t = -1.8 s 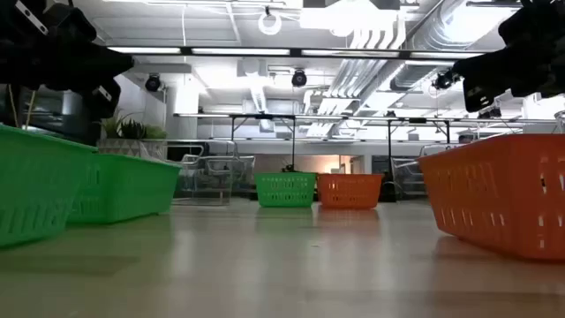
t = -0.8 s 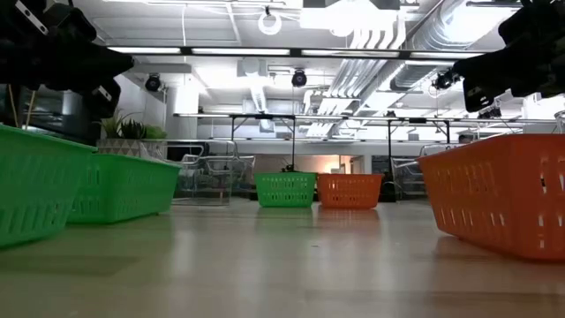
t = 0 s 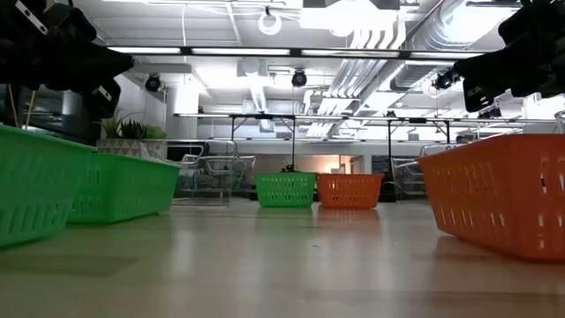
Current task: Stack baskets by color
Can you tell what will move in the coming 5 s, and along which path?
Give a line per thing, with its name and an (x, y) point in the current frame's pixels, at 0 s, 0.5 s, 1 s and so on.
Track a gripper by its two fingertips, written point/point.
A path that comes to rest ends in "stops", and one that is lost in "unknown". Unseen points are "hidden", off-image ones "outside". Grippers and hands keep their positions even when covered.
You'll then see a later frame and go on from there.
orange plastic basket: (508, 196) (508, 196) (508, 196) (508, 196) (508, 196) (508, 196) (508, 196) (508, 196) (506, 195) (499, 187) (416, 79)
robot's right gripper: (454, 70)/(454, 70) (454, 70)/(454, 70) (454, 70)/(454, 70) outside outside outside (515, 27)/(480, 63) (563, 153)/(518, 170) (529, 176)/(497, 183) (502, 184)/(501, 185) (383, 51)/(383, 52)

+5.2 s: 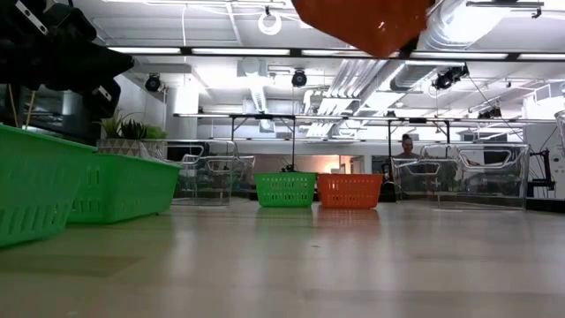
orange plastic basket: (362, 9) (336, 52) (353, 86) (348, 124) (345, 149) (346, 158) (346, 161) (345, 164) (347, 179) (348, 187) (348, 187)
robot's right gripper: (353, 22)/(353, 23) (350, 75)/(350, 75) (374, 108)/(374, 108) (363, 125)/(363, 125) (369, 147)/(369, 147) (365, 159)/(365, 159) (364, 159)/(364, 159) (362, 158)/(366, 159) (360, 146)/(376, 151) (391, 93)/(401, 102) (394, 34)/(393, 57)

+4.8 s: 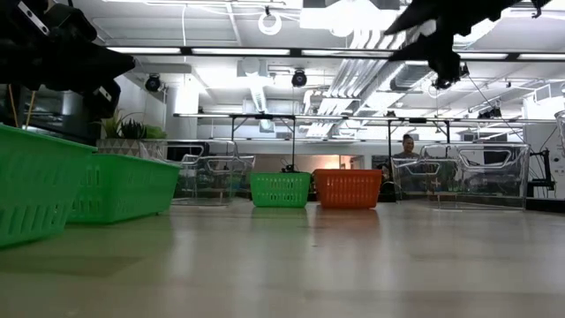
robot's left gripper: (141, 65)/(141, 65) (144, 66)/(144, 66) (147, 60)/(147, 60) (179, 12)/(179, 12) (183, 6)/(183, 6) (94, 59)/(98, 57) (31, 106)/(58, 106) outside/(4, 132) outside outside outside/(8, 196)
robot's right gripper: (384, 37)/(388, 59) (406, 30)/(403, 56) outside outside outside outside outside outside outside stops

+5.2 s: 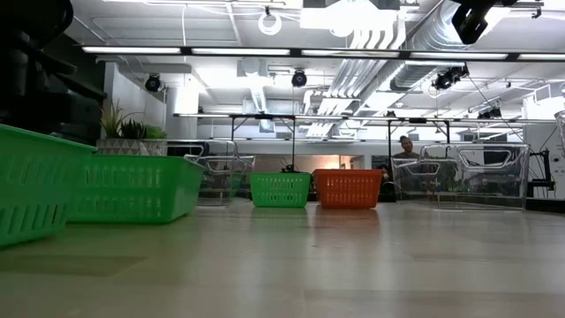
orange plastic basket: hidden (29, 188) (54, 157) (155, 26) hidden hidden hidden (274, 0) (340, 67) (355, 127) (344, 149)
green plastic basket: (129, 189) (136, 189) (142, 189) stops
robot's left gripper: outside/(20, 197) outside outside (113, 27)/(113, 27) outside outside outside (279, 2)/(279, 2) (322, 81)/(322, 81) (327, 134)/(327, 134) (314, 148)/(314, 148)

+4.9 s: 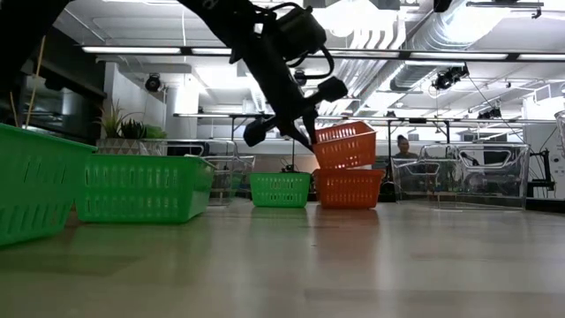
orange plastic basket: (343, 146) (346, 160) (348, 174) (350, 183) stops
robot's left gripper: (314, 148)/(314, 148) (319, 148)/(319, 148) (313, 149)/(322, 145) (317, 108)/(330, 98) outside outside outside outside (226, 53)/(231, 35) (126, 139)/(146, 131) (114, 198)/(136, 194)

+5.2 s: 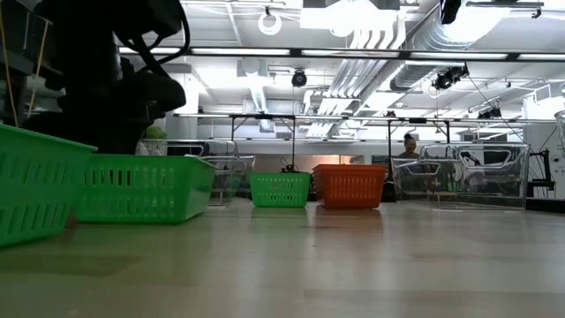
green plastic basket: (142, 188) (172, 104) (284, 33) (286, 88) (289, 143) (284, 149) (282, 153) (281, 165) (279, 178) (278, 186) (278, 186)
robot's left gripper: (127, 197)/(141, 194) (178, 128)/(178, 128) (267, 49)/(267, 49) (271, 93)/(271, 93) (266, 141)/(266, 141) (253, 149)/(253, 149) (258, 149)/(258, 149) (256, 149)/(258, 149) (254, 149)/(265, 146) (284, 92)/(294, 85) outside

